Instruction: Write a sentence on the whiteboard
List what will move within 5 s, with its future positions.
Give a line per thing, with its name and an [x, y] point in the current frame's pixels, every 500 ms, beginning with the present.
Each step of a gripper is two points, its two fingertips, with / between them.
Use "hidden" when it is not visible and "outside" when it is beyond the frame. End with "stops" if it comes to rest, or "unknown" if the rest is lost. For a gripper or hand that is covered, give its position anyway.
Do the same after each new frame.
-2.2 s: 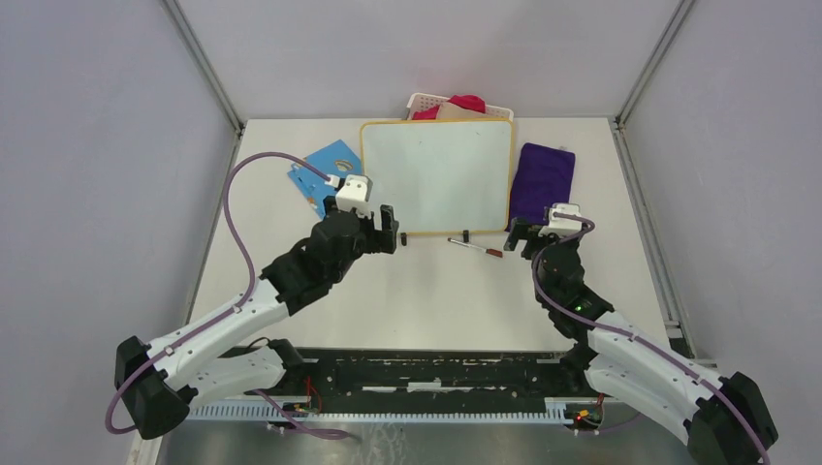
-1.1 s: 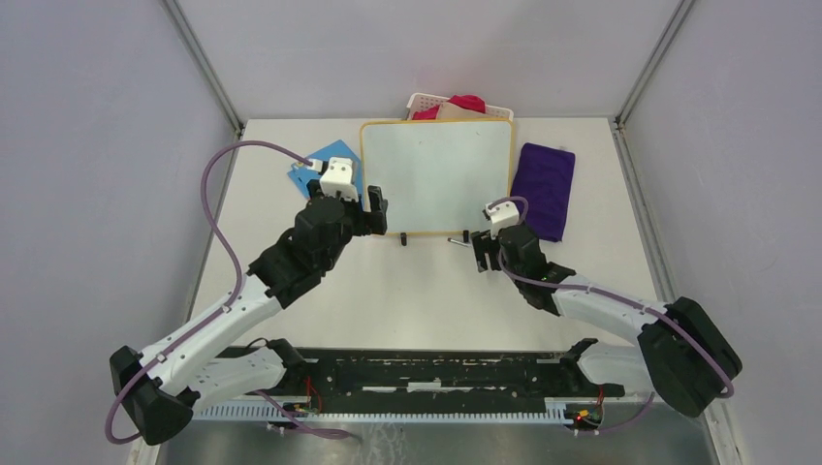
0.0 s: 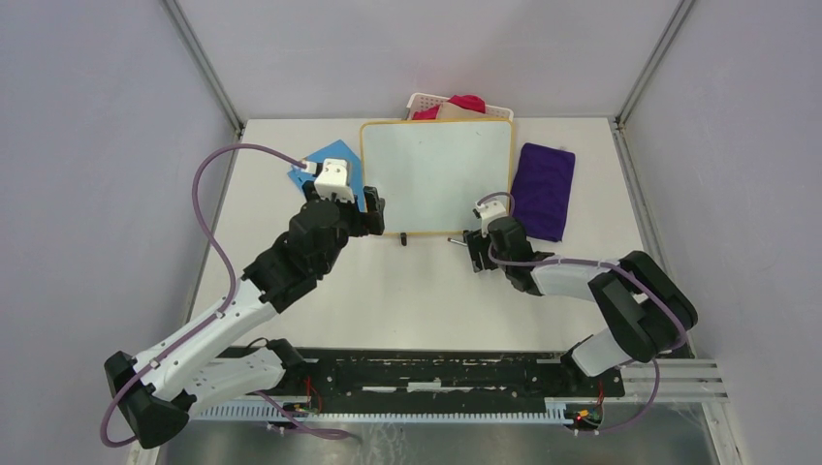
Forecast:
white marker pen: [473, 245] [470, 250] [459, 267] [420, 282] [410, 281] stops
yellow-framed whiteboard: [437, 177] [437, 177] [437, 177] [437, 177] [437, 177] [437, 177] [437, 177] [438, 178] [444, 187] [452, 199] [453, 203]
robot's right gripper: [472, 254]/[495, 245] [478, 261]/[487, 257] [468, 279]/[469, 279] [435, 294]/[436, 293] [417, 294]/[431, 282] [450, 248]/[471, 242] [456, 246]/[475, 242] [462, 237]/[468, 236] [472, 247]/[476, 246] [481, 263]/[485, 262] [474, 272]/[495, 267]

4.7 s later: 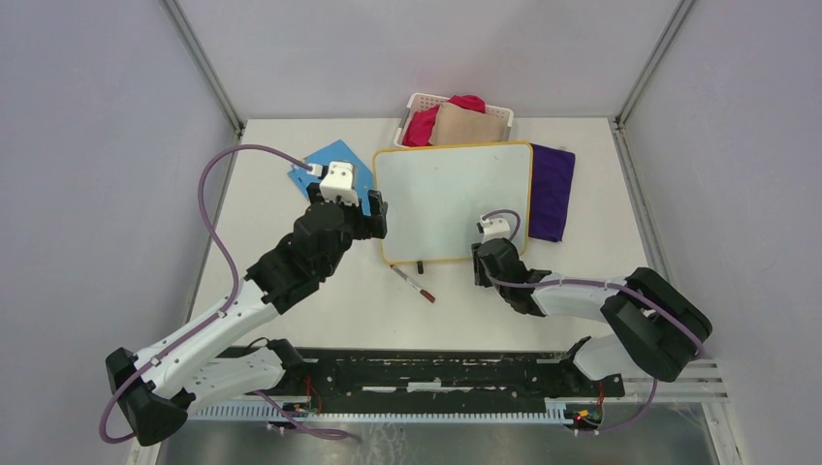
white marker pen: [411, 281] [411, 281] [411, 281] [411, 281] [416, 289] [425, 294] [428, 296] [428, 292] [441, 263] [462, 230] [474, 231]
red marker cap: [428, 295] [428, 295] [428, 295] hidden hidden [443, 306] [442, 307] [446, 307] [454, 285] [457, 256] [459, 257]
robot's left gripper: [348, 198]/[384, 202] [346, 198]/[383, 202] [329, 196]/[367, 197] [328, 196]/[366, 197] [328, 196]/[366, 197] [329, 196]/[366, 198] [327, 196]/[364, 197] [326, 196]/[364, 197] [317, 194]/[355, 194] [408, 216]/[428, 243] [445, 240]/[446, 273]
robot's right gripper: [475, 266]/[487, 264] [469, 273]/[489, 265] [436, 295]/[449, 281] [420, 300]/[428, 289] [430, 301]/[433, 298] [425, 301]/[434, 289] [421, 298]/[426, 290] [427, 297]/[427, 297] [446, 256]/[446, 256] [460, 230]/[460, 230] [472, 232]/[472, 232]

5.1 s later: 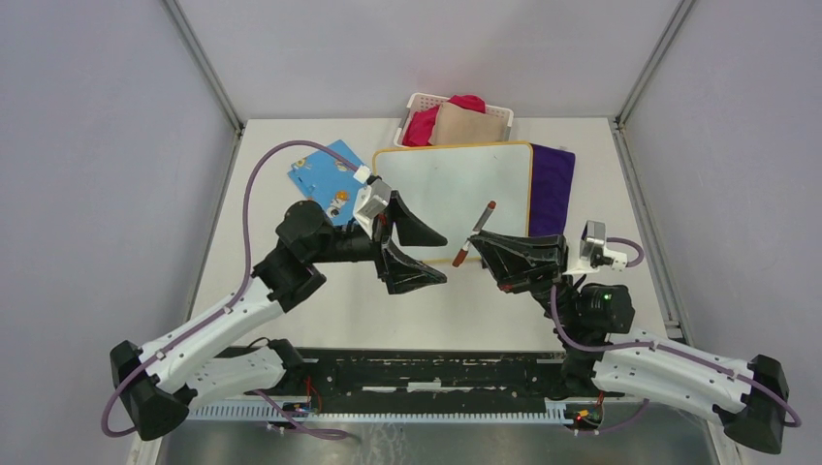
white marker pen: [475, 231] [464, 236] [455, 237] [445, 237] [432, 245] [414, 262] [408, 266] [409, 258] [428, 254] [447, 251] [453, 251]
red marker cap: [460, 258] [450, 262] [440, 264] [430, 265] [424, 266] hidden hidden hidden hidden [435, 235] hidden
robot's left gripper: [447, 241]/[447, 275] [454, 247]/[451, 275] [456, 258]/[454, 272] [451, 267]/[450, 269] [414, 254]/[415, 257] [392, 251]/[392, 254] [385, 242]/[384, 244] [381, 232]/[381, 234] [382, 230]/[377, 239] [375, 226]/[401, 264] [422, 229]/[442, 236]
robot's right gripper: [470, 233]/[470, 233] [459, 239]/[459, 239] [456, 240]/[456, 240] [450, 250]/[453, 236] [469, 232]/[490, 205] [452, 253]/[471, 229] [409, 271]/[422, 252] [396, 268]/[407, 255] [398, 265]/[398, 264] [448, 263]/[449, 262] [455, 264]/[456, 263]

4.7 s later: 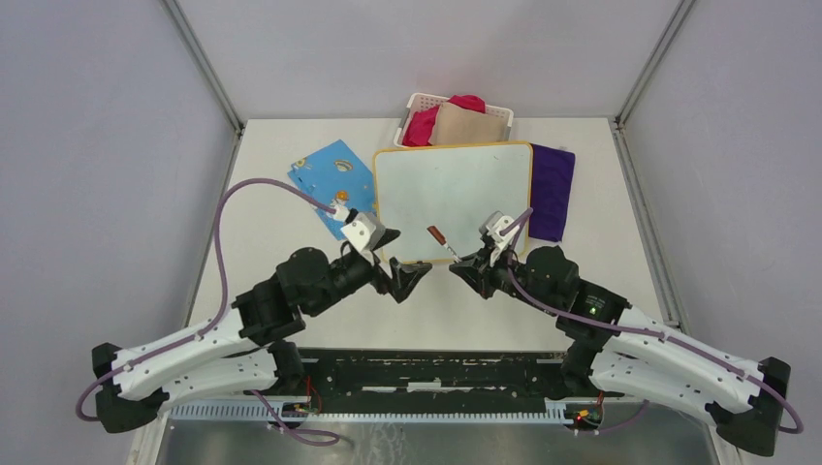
white marker pen: [451, 250] [454, 252] [455, 254] [454, 260] [456, 261] [469, 255] [480, 251] stops
red marker cap: [437, 235] hidden hidden hidden [406, 200] hidden hidden [340, 262] stops
robot's left gripper: [402, 232]/[431, 261] [440, 226]/[448, 230] [452, 227]/[453, 228] [443, 231]/[444, 232] [435, 223]/[436, 223] [402, 192]/[404, 192] [336, 260]/[339, 259] [340, 264]/[342, 263] [336, 263]/[342, 260] [332, 262]/[344, 256] [307, 201]/[337, 186]
robot's right gripper: [452, 264]/[453, 262] [452, 262]/[454, 260] [447, 260]/[448, 258] [444, 265]/[446, 263] [450, 271]/[451, 270] [464, 266]/[465, 264] [477, 262]/[479, 261] [473, 263]/[474, 261] [473, 262]/[474, 261] [474, 262]/[475, 260] [477, 254]/[478, 252]

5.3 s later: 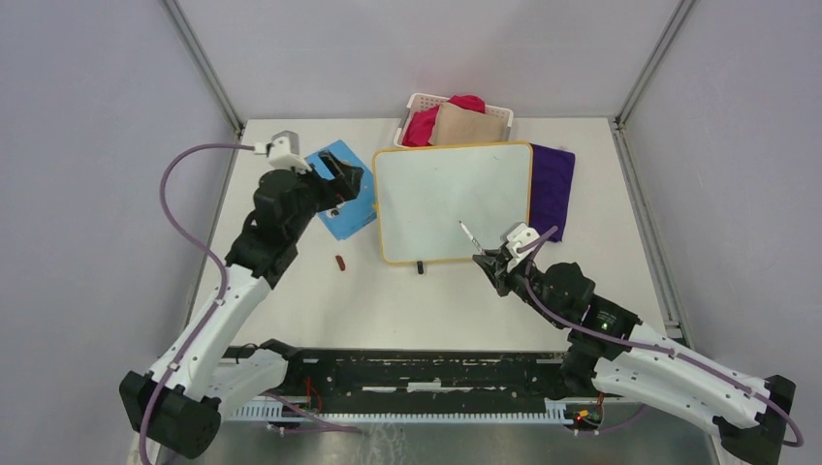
white marker pen: [475, 243] [473, 239] [467, 248] [458, 256] [450, 264] [449, 270] [448, 270] [431, 248] [408, 219] [385, 189] [381, 173]
robot's left gripper: [330, 179]/[361, 169] [390, 169]/[421, 178] [424, 203]/[440, 230] [441, 225]/[448, 257] [444, 240]/[443, 268] [443, 256]/[443, 261] [445, 262]/[444, 269] [445, 258]/[445, 262] [406, 210]/[406, 213] [353, 178]/[353, 179] [347, 160]/[347, 161]
robot's right gripper: [476, 253]/[478, 252] [474, 248]/[476, 247] [463, 259]/[464, 257] [452, 259]/[453, 257] [443, 268]/[444, 266] [441, 276]/[441, 273] [442, 276]/[443, 273] [440, 280]/[443, 268] [445, 265]/[457, 234] [426, 247]/[444, 217] [421, 229]/[434, 196]

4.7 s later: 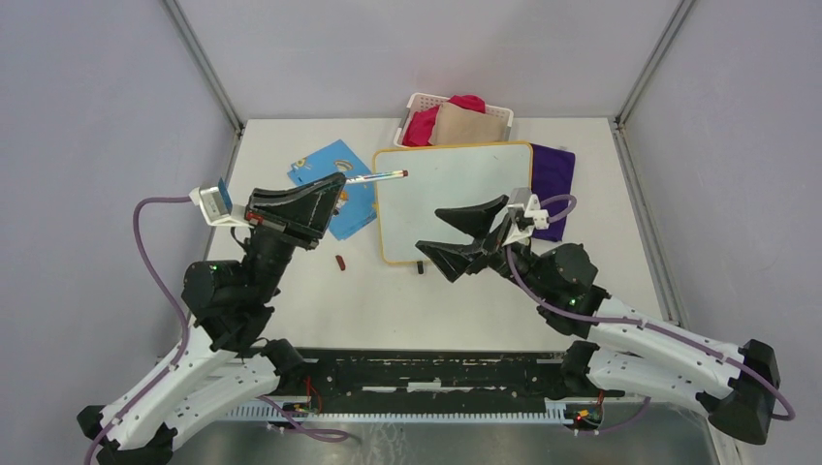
white marker pen: [376, 177] [385, 168] [393, 162] [398, 166] [402, 169] [406, 173] [407, 175] [407, 177] [411, 178] [431, 173] [451, 169]
robot's left gripper: [344, 171]/[344, 172] [354, 152]/[354, 153] [356, 155]/[356, 156] [363, 159]/[363, 160] [375, 163]/[375, 165] [377, 165]/[377, 166] [375, 167]/[375, 168] [376, 166]/[376, 167] [378, 169]/[379, 169] [379, 169]/[379, 170] [376, 168]/[382, 178]
robot's right gripper: [418, 241]/[435, 211] [421, 219]/[432, 186] [399, 197]/[399, 171] [404, 183]/[401, 161] [394, 176]/[394, 163] [390, 175]/[390, 166] [393, 173]/[393, 166] [390, 177]/[391, 169] [393, 178]/[394, 169] [393, 178]/[393, 174] [397, 178]/[398, 175]

